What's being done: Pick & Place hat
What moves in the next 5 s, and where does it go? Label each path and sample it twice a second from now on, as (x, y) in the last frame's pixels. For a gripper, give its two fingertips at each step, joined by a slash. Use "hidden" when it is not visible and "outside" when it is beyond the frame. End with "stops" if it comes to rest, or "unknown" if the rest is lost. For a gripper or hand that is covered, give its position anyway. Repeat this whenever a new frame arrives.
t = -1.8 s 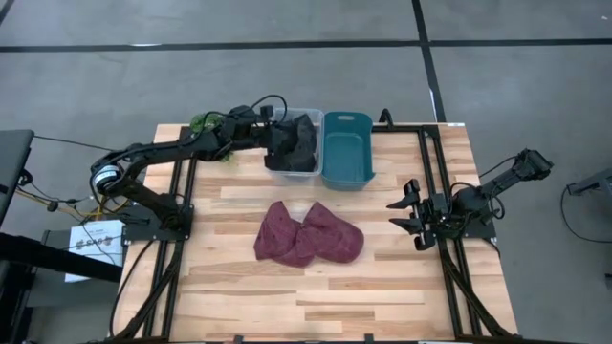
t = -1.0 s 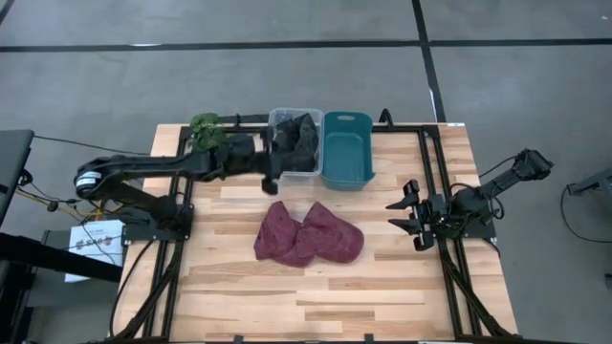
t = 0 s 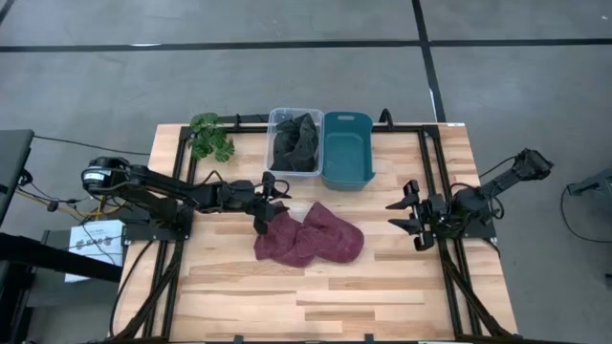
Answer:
robot's left gripper: (292, 198)/(289, 208) (292, 206)/(290, 215) (291, 204)/(289, 213) (291, 204)/(289, 213) (289, 205)/(287, 215) (289, 215)/(286, 224) (299, 224)/(295, 233) (309, 231)/(304, 240) (305, 240)/(299, 250) (307, 239)/(302, 249) (311, 241)/(306, 250)

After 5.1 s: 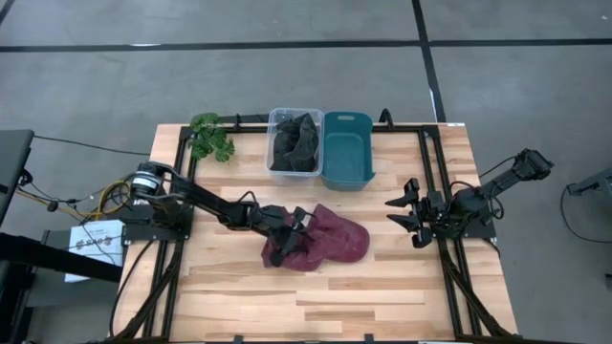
maroon baseball cap: (336, 235) (336, 235) (336, 234) (337, 232) (336, 230) (315, 229) (313, 212) (319, 185) (323, 142) (330, 135) (338, 144)
robot's left gripper: (314, 242)/(309, 251) (316, 234)/(311, 243) (314, 237)/(313, 240) (317, 236)/(317, 237) (320, 231)/(320, 231) (312, 218)/(312, 218) (305, 219)/(305, 219) (314, 168)/(314, 169) (315, 108)/(315, 109) (337, 134)/(337, 134) (337, 122)/(337, 122)

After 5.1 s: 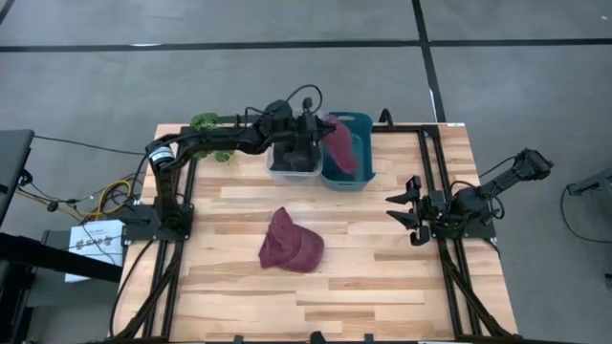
maroon baseball cap: (339, 145) (341, 155) stops
robot's left gripper: (338, 127)/(338, 128) (338, 150)/(338, 150) (336, 149)/(336, 156) (331, 144)/(331, 153) (316, 158)/(315, 167) (300, 189)/(298, 197) (277, 192)/(277, 201) (272, 191)/(272, 199) (276, 203)/(276, 210) (275, 199)/(276, 206) (277, 198)/(278, 204)

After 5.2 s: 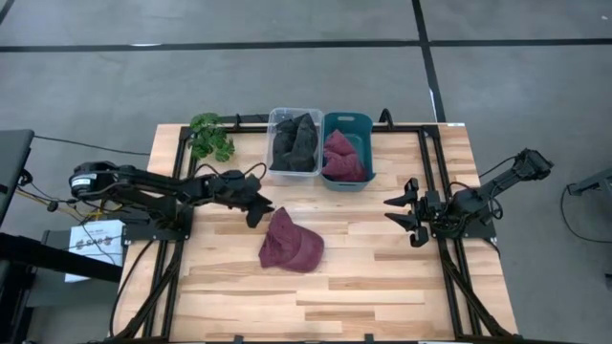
maroon baseball cap: (291, 243) (291, 243) (293, 246) (295, 248) (298, 251) (300, 254) stops
robot's left gripper: (272, 204)/(274, 210) (272, 217)/(273, 223) (270, 219)/(272, 225) (273, 224)/(274, 229) (276, 230)/(275, 230) (276, 233)/(276, 233) (276, 232)/(276, 233) (277, 232)/(277, 232) stops

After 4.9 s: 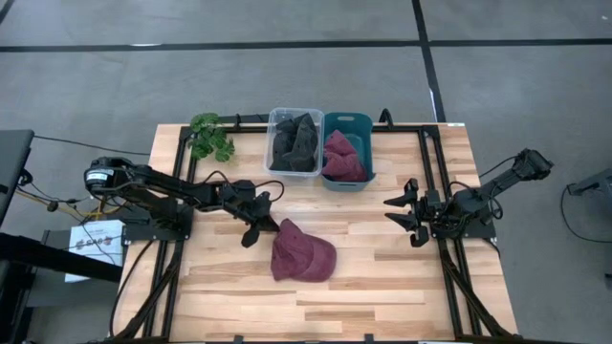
robot's left gripper: (279, 230)/(279, 231) (281, 222)/(280, 231) (277, 228)/(275, 235) (281, 232)/(280, 238) (283, 241)/(280, 248) (284, 236)/(282, 243) (282, 236)/(280, 243) (286, 238)/(284, 244) (287, 238)/(285, 245) stops

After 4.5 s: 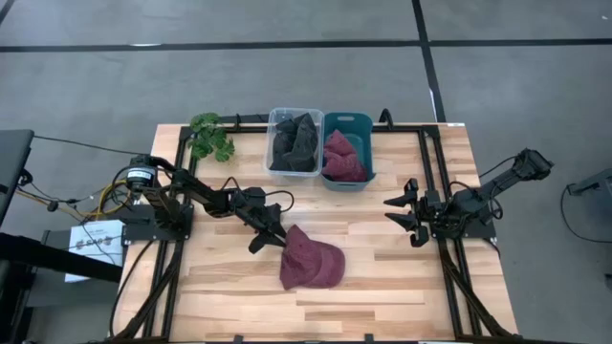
maroon baseball cap: (310, 260) (312, 261) (315, 262) (318, 263) (318, 264) (312, 261) (312, 248) (319, 231) (326, 204) (333, 178) (339, 163)
robot's left gripper: (288, 240)/(286, 246) (288, 243)/(285, 249) (293, 242)/(290, 248) (297, 242)/(297, 242) (298, 243)/(298, 243) (299, 241)/(299, 241) (302, 230)/(301, 230) (313, 219)/(313, 219) (319, 188)/(319, 188) (319, 151)/(319, 151) (340, 133)/(340, 133)

